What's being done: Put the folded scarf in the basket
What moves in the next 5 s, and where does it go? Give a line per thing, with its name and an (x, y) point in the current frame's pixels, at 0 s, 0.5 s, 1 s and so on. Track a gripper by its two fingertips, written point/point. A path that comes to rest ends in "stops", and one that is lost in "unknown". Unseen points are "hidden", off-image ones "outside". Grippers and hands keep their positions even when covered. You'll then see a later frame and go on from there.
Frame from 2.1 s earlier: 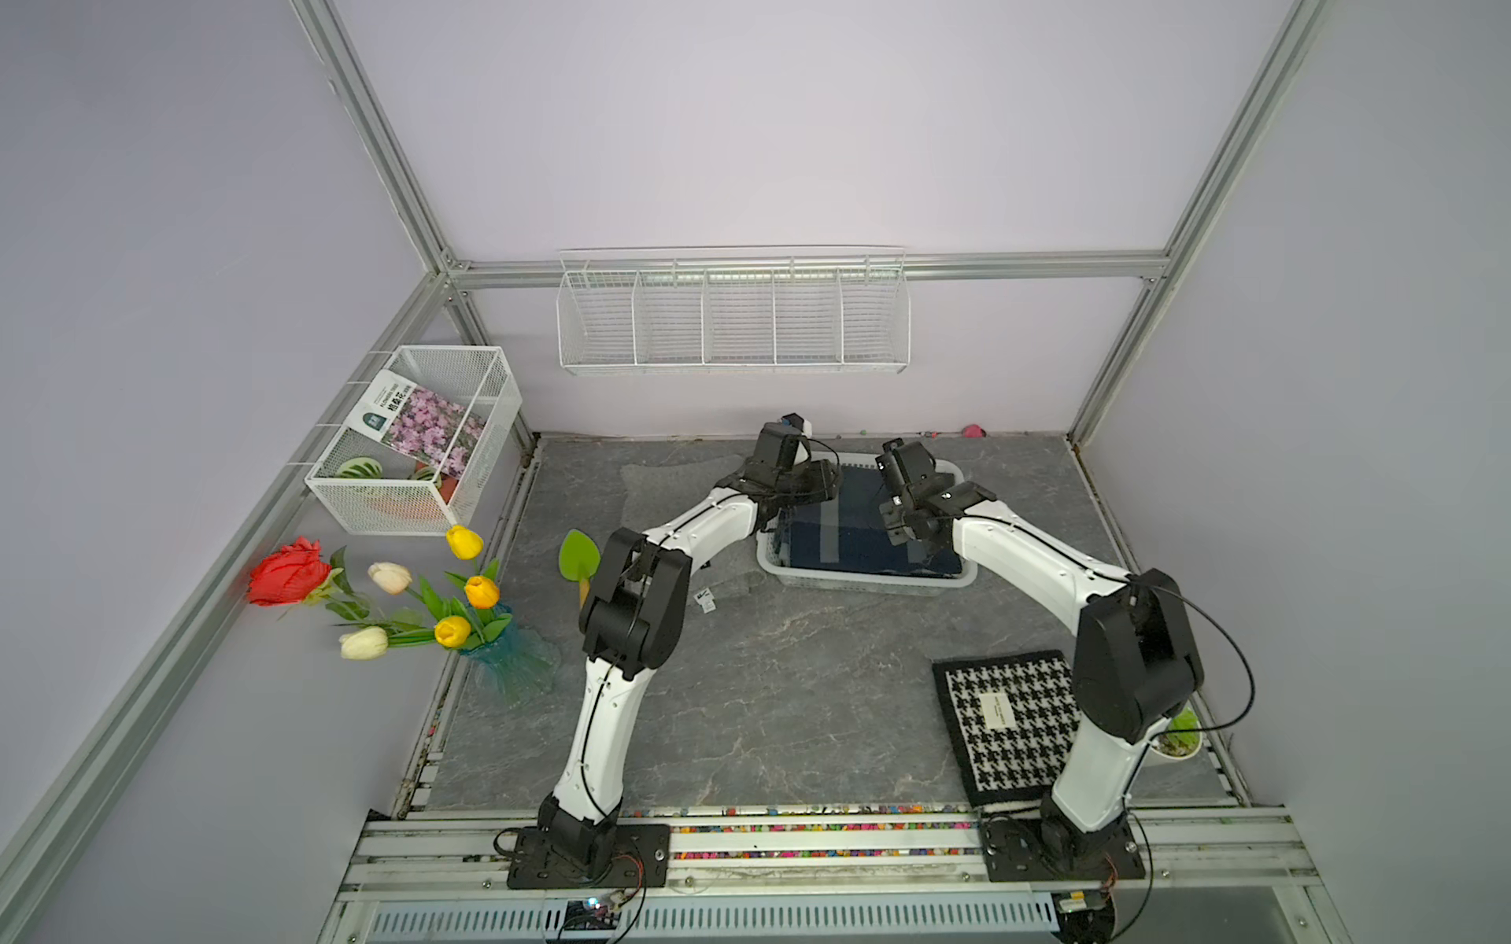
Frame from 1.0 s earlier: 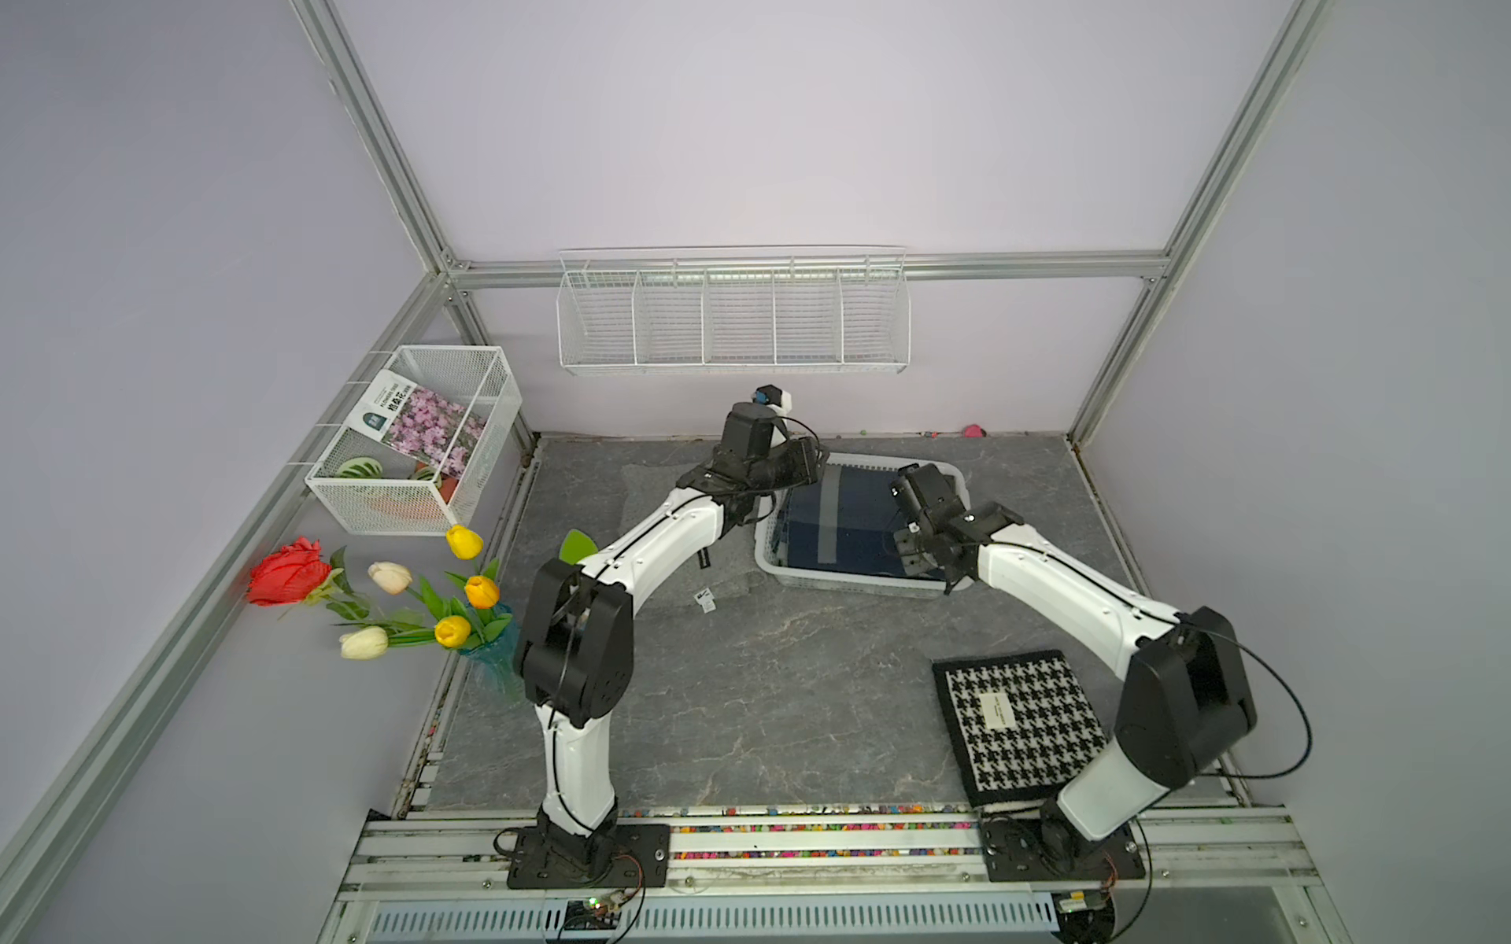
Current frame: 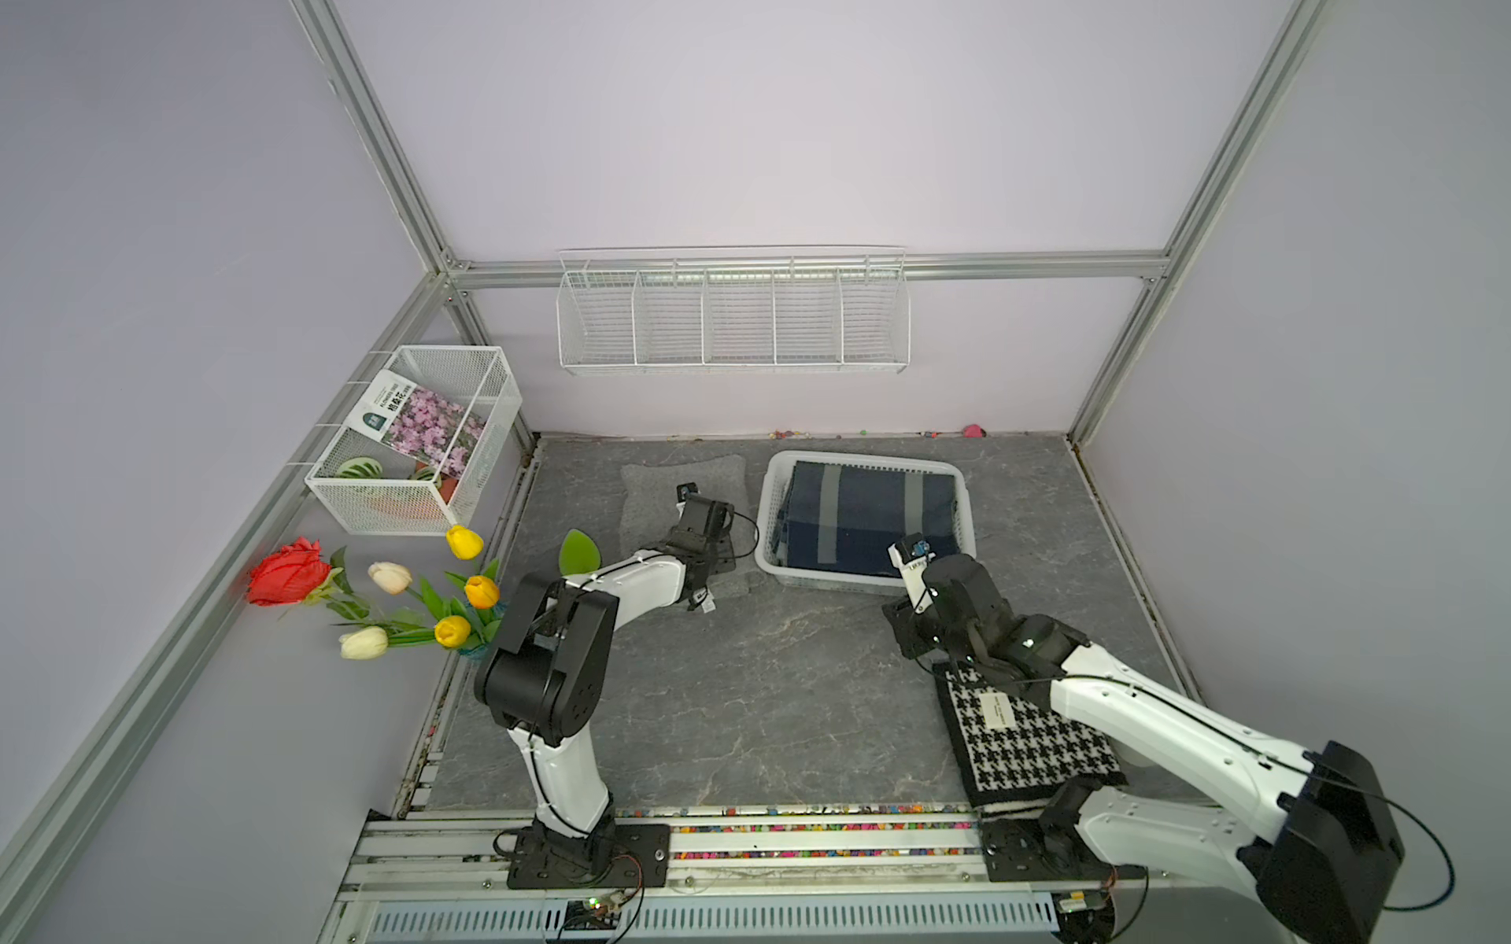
grey folded scarf: (682, 531) (693, 551) (721, 615) (770, 661) (778, 659) (777, 661) (790, 662) stops
robot's left gripper: (696, 552)/(723, 546) (720, 588)/(742, 582) (786, 646)/(809, 645) (820, 645)/(847, 649) (716, 627)/(749, 626) (705, 625)/(737, 623) (715, 628)/(741, 627) (710, 628)/(740, 626) (711, 629)/(741, 627) (715, 630)/(742, 629) (728, 642)/(747, 642)
robot's right gripper: (884, 609)/(904, 600) (876, 617)/(897, 607) (865, 630)/(887, 619) (859, 645)/(882, 635) (851, 675)/(877, 666) (828, 671)/(853, 666) (879, 663)/(889, 663) (881, 655)/(909, 653) (861, 646)/(887, 646) (881, 650)/(888, 650) (877, 642)/(906, 640)

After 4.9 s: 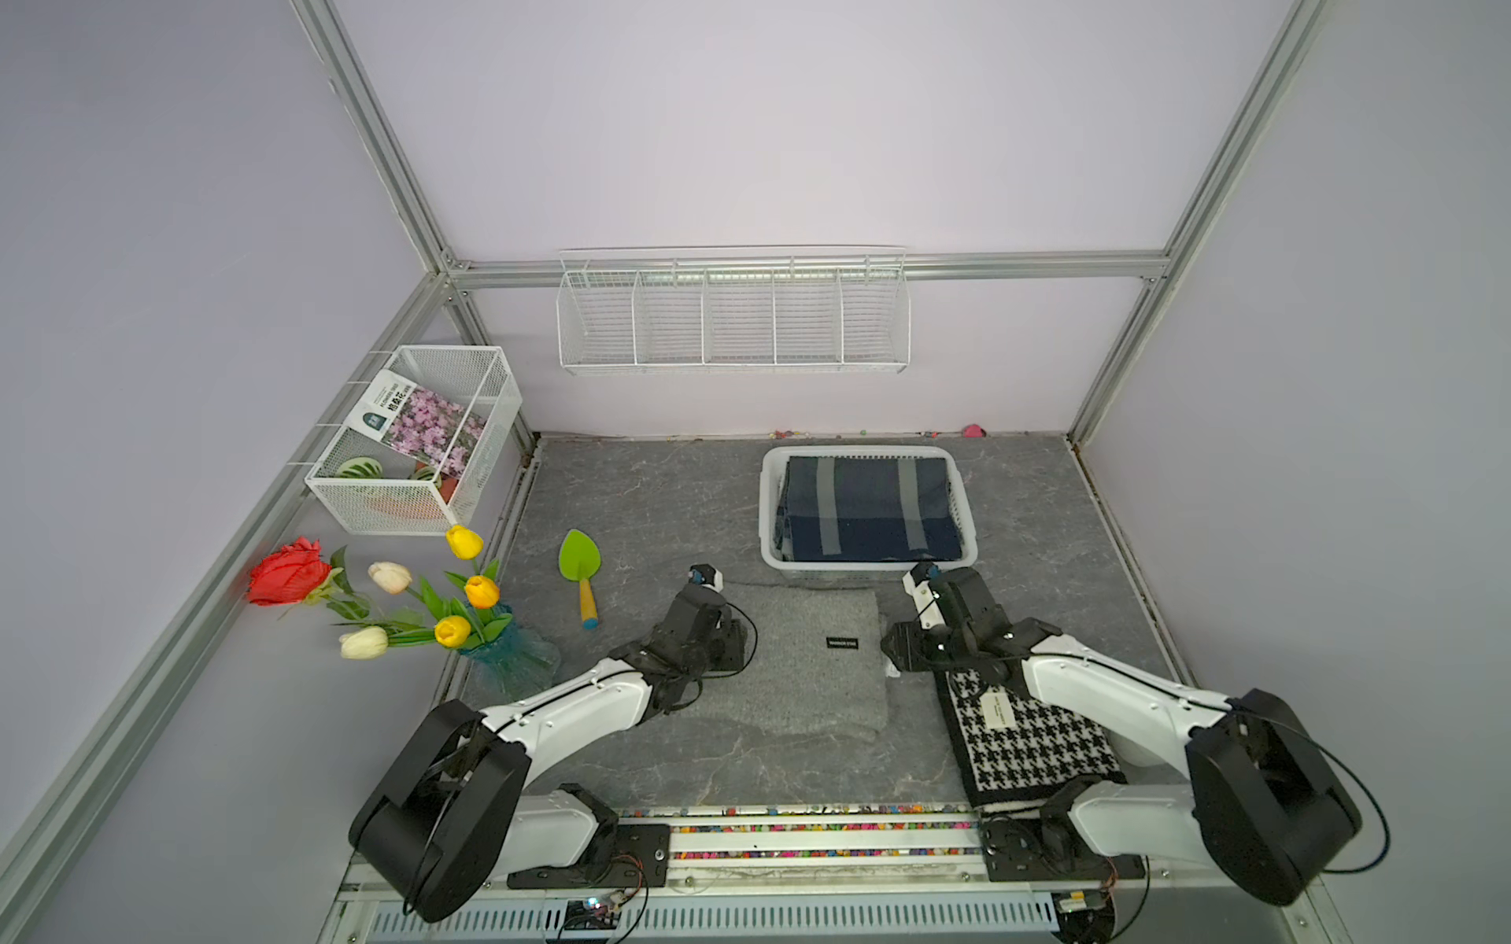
grey folded scarf: (793, 658) (810, 673) (807, 673) (807, 680) (807, 680) (810, 680) (817, 701) (824, 701) (819, 701) (820, 702) (828, 677)
robot's left gripper: (723, 635)/(745, 634) (743, 669)/(759, 670) (740, 672)/(756, 672) (725, 665)/(753, 665) (681, 650)/(716, 642) (725, 647)/(743, 643) (729, 667)/(739, 665) (718, 664)/(744, 659) (728, 660)/(747, 655) (745, 661)/(747, 661) (761, 629)/(764, 629)

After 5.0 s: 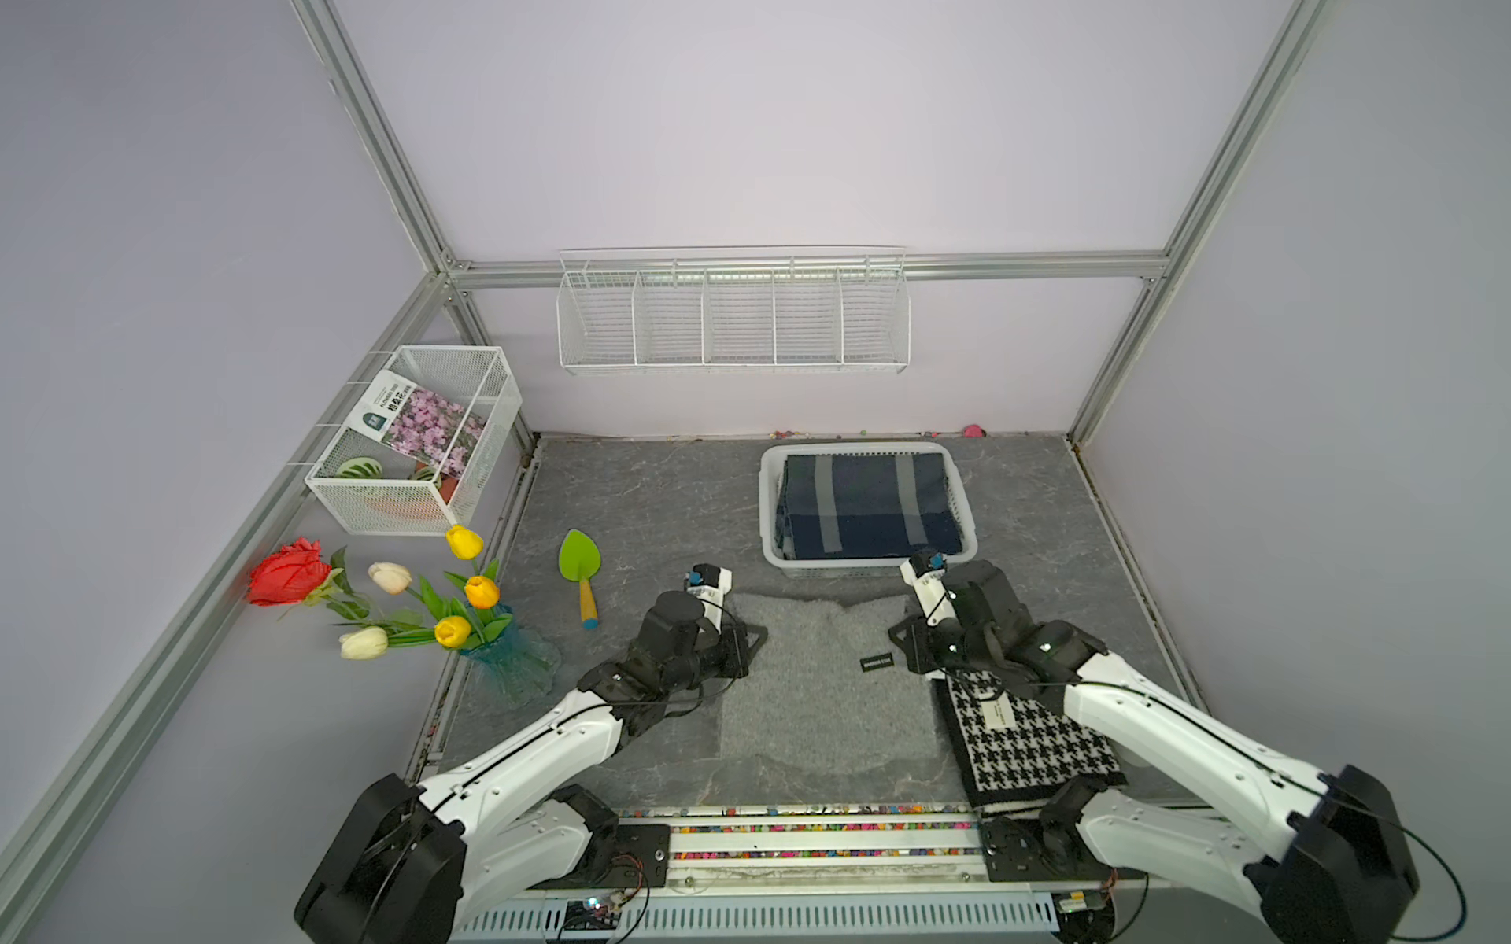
grey folded scarf: (826, 682) (854, 606) (882, 524) (877, 506) (870, 495) stops
robot's left gripper: (760, 634)/(763, 633) (777, 555)/(780, 555) (821, 476)/(824, 475) (810, 472)/(812, 472) (801, 456)/(803, 455) (800, 467)/(803, 466) (796, 469)/(807, 465) (794, 470)/(810, 464) (781, 481)/(802, 474) (770, 486)/(793, 478) (760, 498)/(782, 491)
robot's right gripper: (891, 634)/(895, 633) (929, 559)/(933, 558) (964, 483)/(969, 483) (944, 458)/(949, 457) (933, 450)/(938, 449) (928, 458)/(932, 457) (926, 465)/(949, 461) (932, 469)/(961, 464) (959, 484)/(988, 481) (951, 509)/(966, 508) (949, 529)/(974, 531)

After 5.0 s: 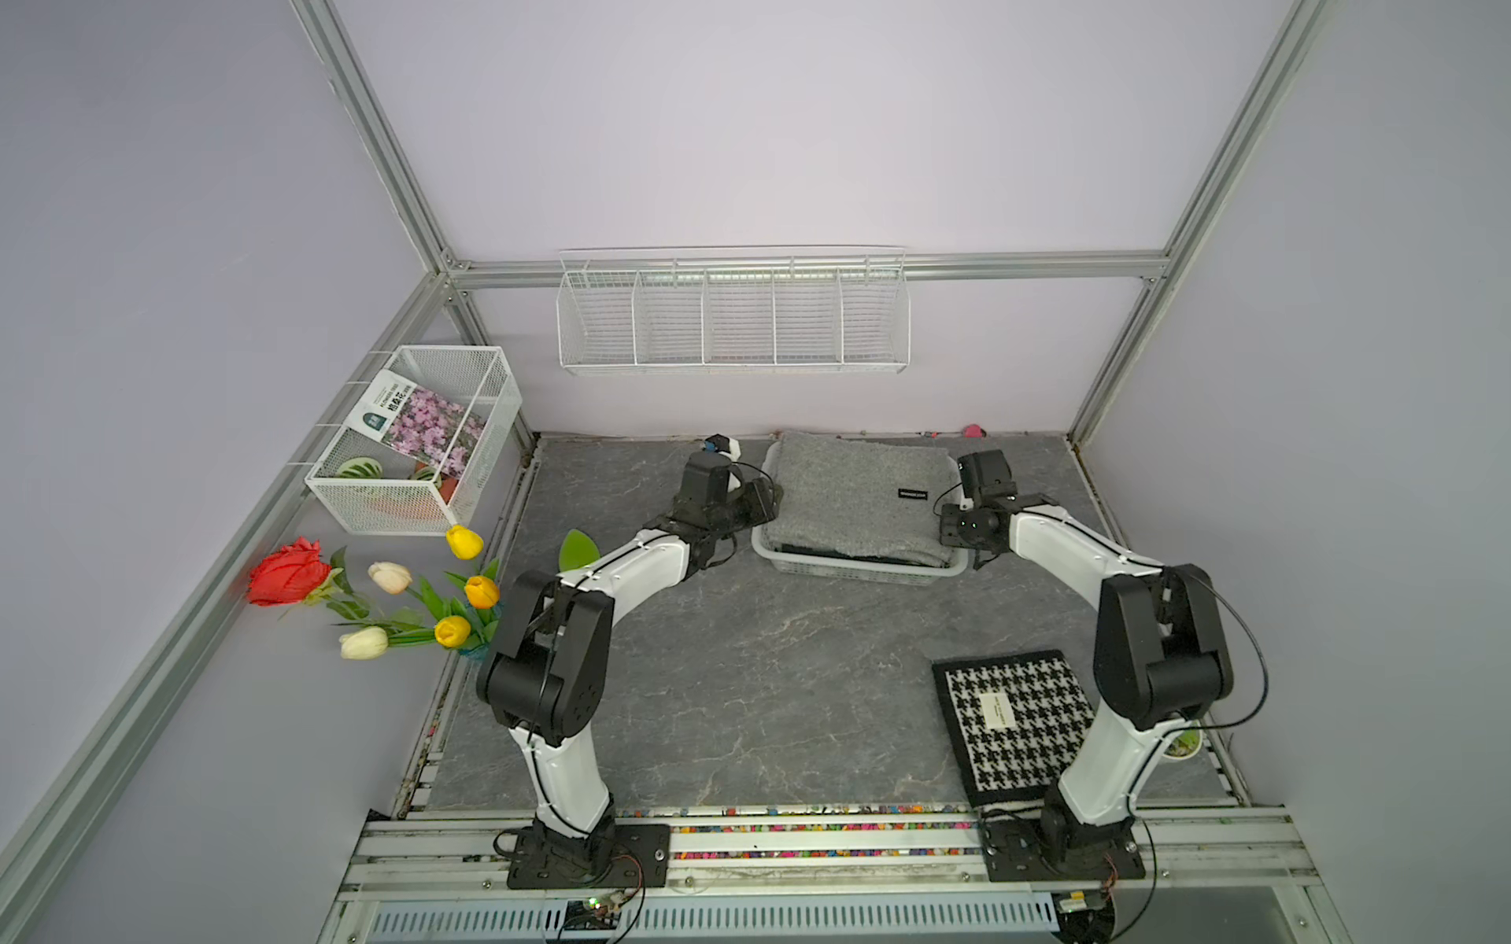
houndstooth folded scarf: (1025, 727) (1025, 727) (1025, 727) (1025, 727) (983, 718) (887, 722) (881, 722) (853, 700) (834, 691) (820, 687) (808, 683)
robot's left gripper: (760, 498)/(782, 491) (759, 496)/(782, 489) (778, 548)/(801, 546) (748, 605)/(773, 606) (754, 632)/(777, 634) (758, 642)/(780, 646) (800, 665)/(823, 673) (811, 665)/(833, 673) (742, 648)/(769, 652) (746, 665)/(775, 670) (748, 663)/(773, 668)
robot's right gripper: (949, 529)/(974, 531) (970, 524)/(1002, 527) (932, 622)/(966, 619) (960, 677)/(996, 681) (919, 676)/(948, 675) (811, 720)/(836, 701) (895, 719)/(932, 707) (884, 700)/(914, 692) (838, 671)/(862, 653) (854, 672)/(894, 657) (860, 693)/(898, 690)

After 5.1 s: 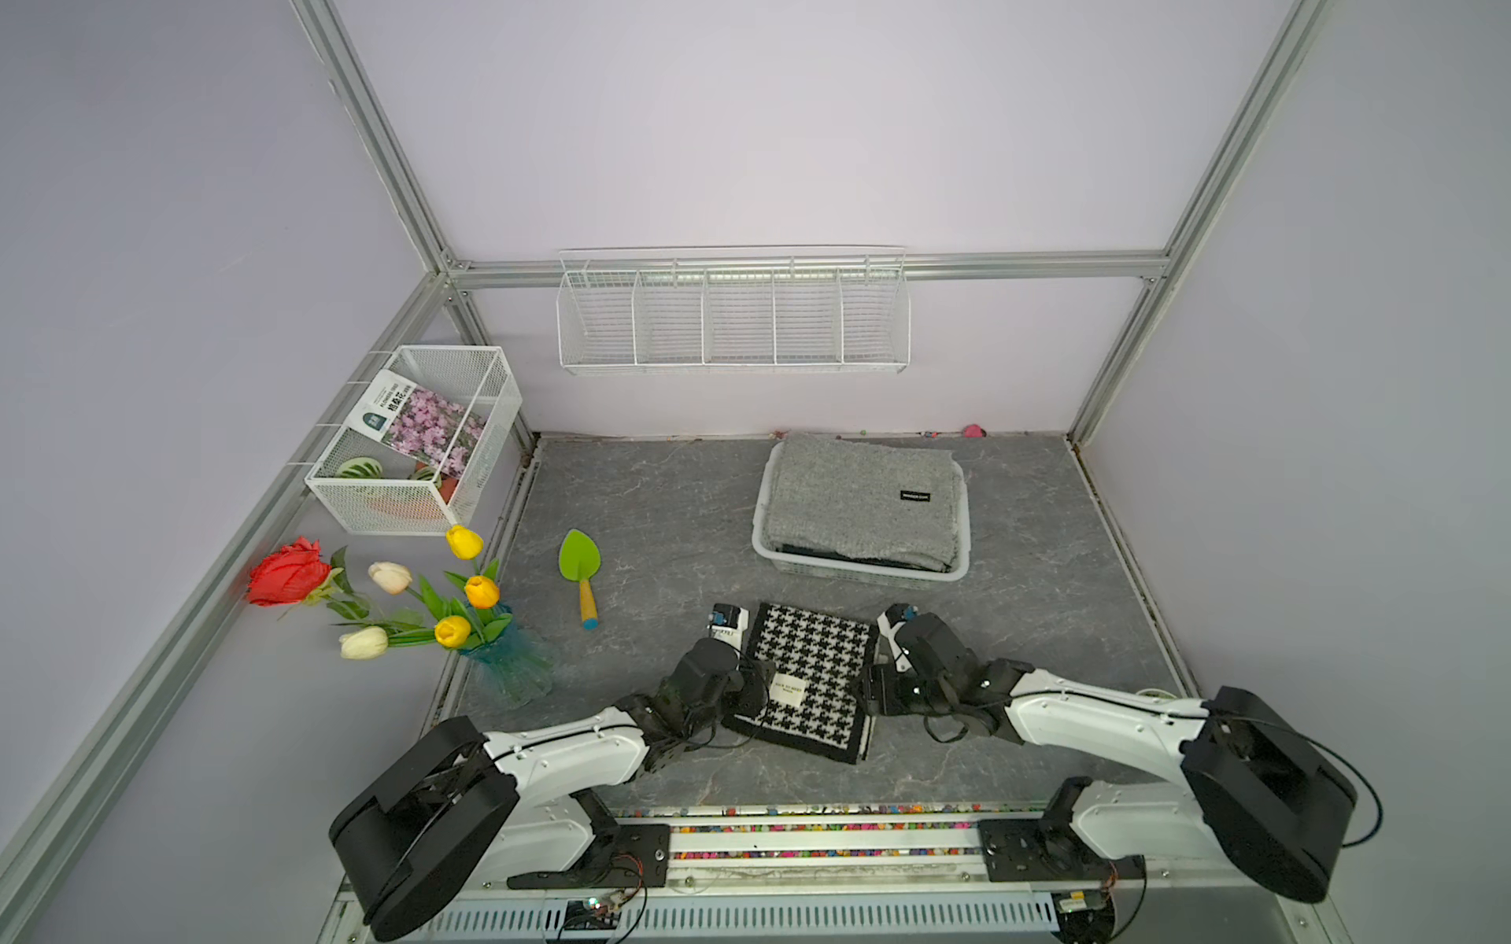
houndstooth folded scarf: (805, 682) (804, 679) (804, 675) (807, 675) (810, 685) (817, 682) (836, 614) (858, 514) (859, 497) stops
robot's left gripper: (749, 663)/(773, 668) (754, 669)/(776, 673) (742, 657)/(776, 661) (744, 659)/(781, 664) (776, 661)/(780, 661) (785, 669)/(788, 670) (807, 586)/(811, 587) (832, 485)/(836, 486) (836, 474)/(839, 474) (830, 481)/(835, 481) (815, 487)/(835, 484)
robot's right gripper: (851, 689)/(887, 686) (837, 679)/(868, 679) (843, 673)/(851, 672) (844, 672)/(851, 672) (844, 672)/(851, 671) (856, 686)/(862, 684) (878, 603)/(885, 601) (893, 507)/(901, 506) (892, 493)/(899, 493) (890, 500)/(903, 498) (885, 503)/(936, 497)

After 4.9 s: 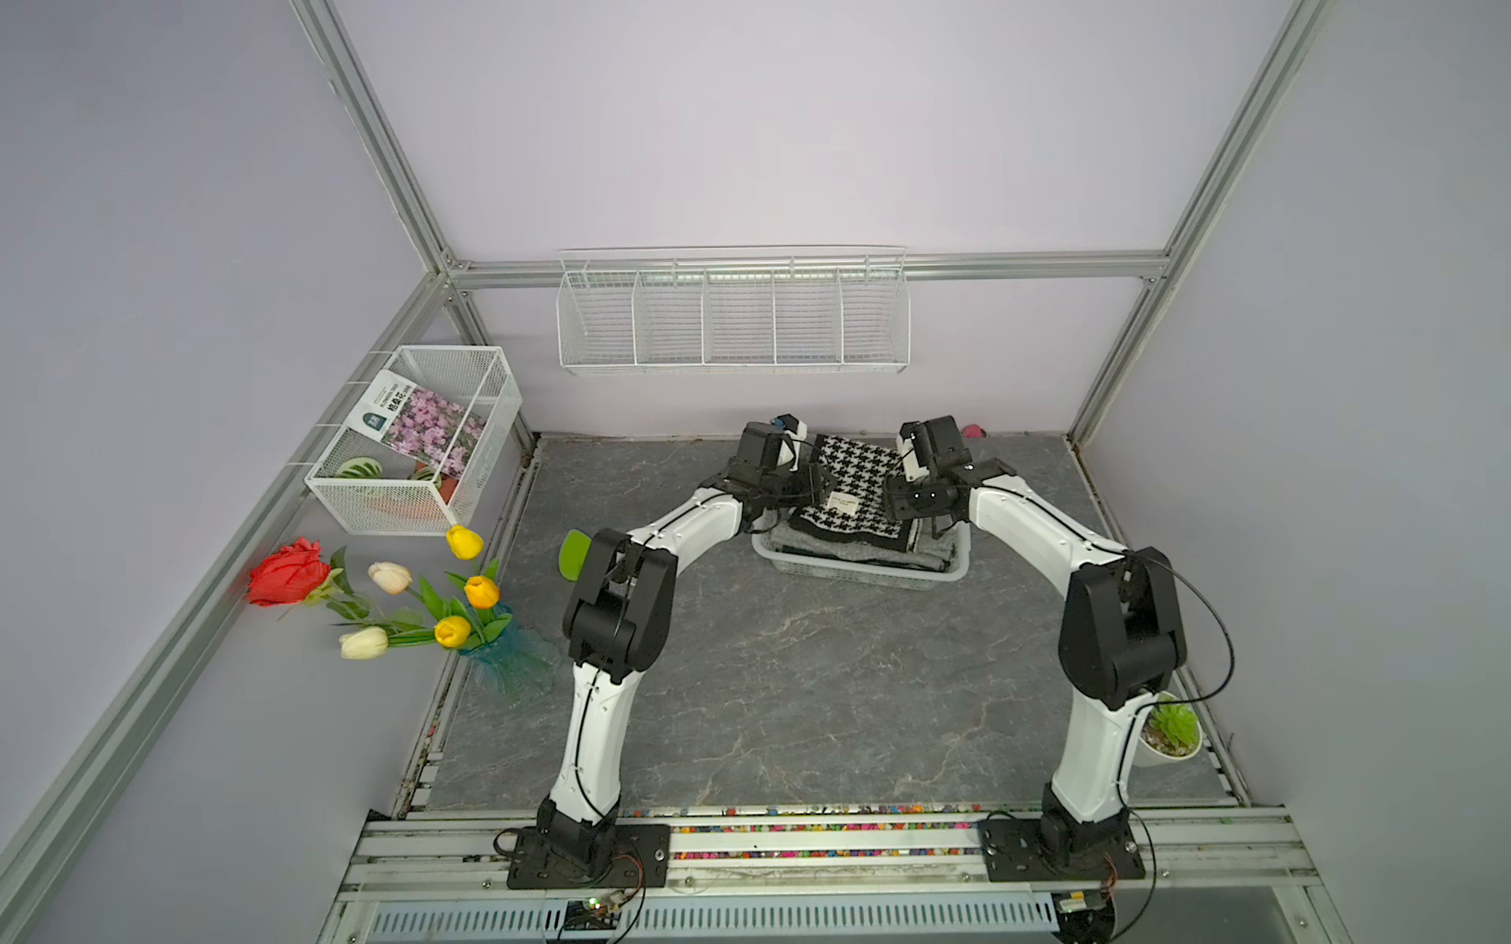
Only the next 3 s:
robot's left gripper: (820, 484)/(838, 483) (787, 480)/(833, 476) (706, 509)/(765, 507) (598, 568)/(661, 562) (549, 576)/(610, 559) (565, 560)/(623, 548) (567, 561)/(625, 550)
robot's right gripper: (885, 502)/(921, 497) (900, 512)/(956, 505) (934, 560)/(994, 554) (981, 573)/(1042, 577) (976, 564)/(1037, 565) stops

